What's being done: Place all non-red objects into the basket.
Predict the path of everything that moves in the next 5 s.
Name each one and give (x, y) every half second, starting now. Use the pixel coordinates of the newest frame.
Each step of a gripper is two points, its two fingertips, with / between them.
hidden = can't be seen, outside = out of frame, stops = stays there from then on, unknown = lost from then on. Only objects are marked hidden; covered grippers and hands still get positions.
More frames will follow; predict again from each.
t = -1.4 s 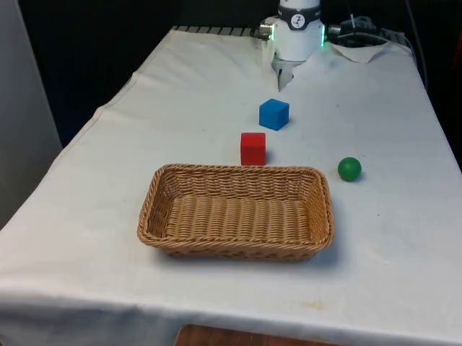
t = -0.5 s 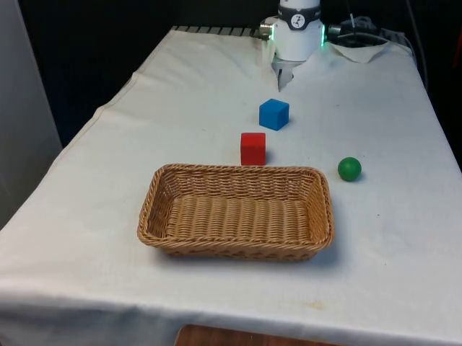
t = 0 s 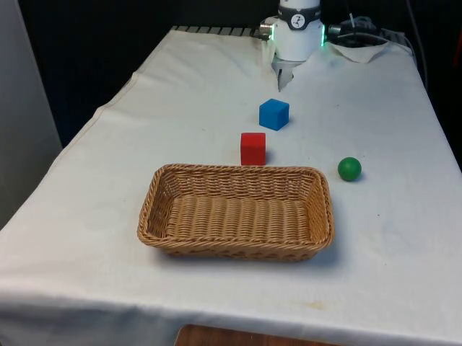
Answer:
robot gripper: outside outside outside (250, 5)/(297, 11) (251, 18)/(295, 24) (251, 35)/(293, 41) (248, 51)/(289, 58) (243, 68)/(280, 76) (250, 80)/(287, 87) (257, 90)/(293, 99) (254, 98)/(290, 108)

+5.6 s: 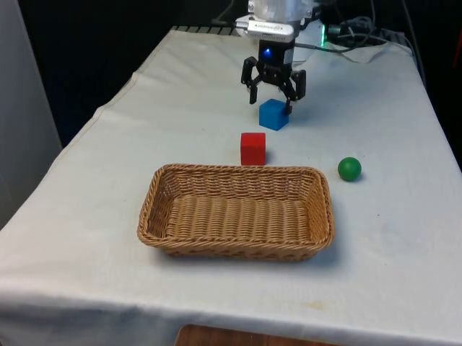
blue cube: (274, 115) (274, 115) (272, 115) (278, 99) (281, 86) (280, 78) (281, 73) (287, 81) (284, 92) (281, 105) (279, 127)
robot gripper: (252, 102)/(287, 113) (256, 110)/(287, 120) (261, 111)/(282, 120) (266, 94)/(288, 103) (269, 80)/(293, 90) (267, 72)/(293, 82) (268, 66)/(295, 77) (274, 74)/(302, 86) (269, 86)/(300, 98) (265, 100)/(298, 111) (262, 124)/(296, 135)

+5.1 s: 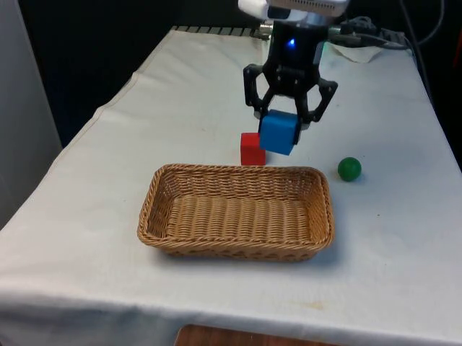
blue cube: (279, 132) (279, 169) (280, 192) (280, 206) stops
robot gripper: (261, 129)/(296, 141) (262, 167)/(296, 179) (257, 180)/(303, 194) (254, 184)/(308, 198) (256, 169)/(313, 182) (268, 140)/(326, 151) (286, 116)/(344, 125) (305, 101)/(363, 107) (323, 112)/(379, 118) (324, 132)/(379, 136) (327, 150)/(380, 153)

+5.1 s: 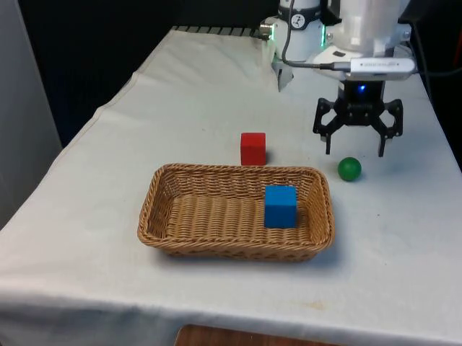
green ball: (349, 169) (349, 169) (349, 169) (349, 169) (351, 158) (352, 147) (331, 134) (310, 122) (285, 119) (256, 133) (227, 147)
robot gripper: (328, 153)/(380, 156) (328, 160)/(378, 162) (329, 166)/(376, 168) (330, 173)/(374, 174) (334, 165)/(370, 166) (338, 156)/(367, 157) (316, 144)/(346, 145) (295, 132)/(325, 133) (270, 130)/(301, 131) (241, 143)/(271, 145) (212, 156)/(242, 159)

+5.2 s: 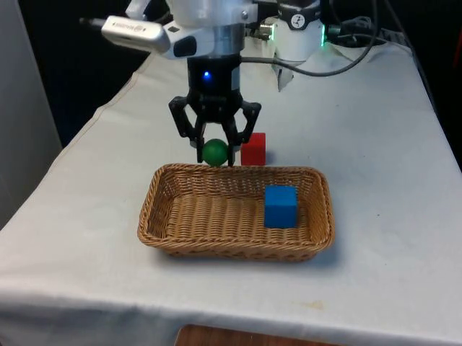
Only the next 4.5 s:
green ball: (215, 152) (215, 167) (215, 182) (215, 195) stops
robot gripper: (200, 161)/(230, 165) (197, 173)/(235, 178) (193, 185)/(240, 191) (190, 190)/(243, 197) (187, 167)/(242, 175) (192, 139)/(247, 144) (201, 106)/(257, 109) (211, 74)/(267, 73) (232, 55)/(290, 52) (251, 43)/(311, 38)

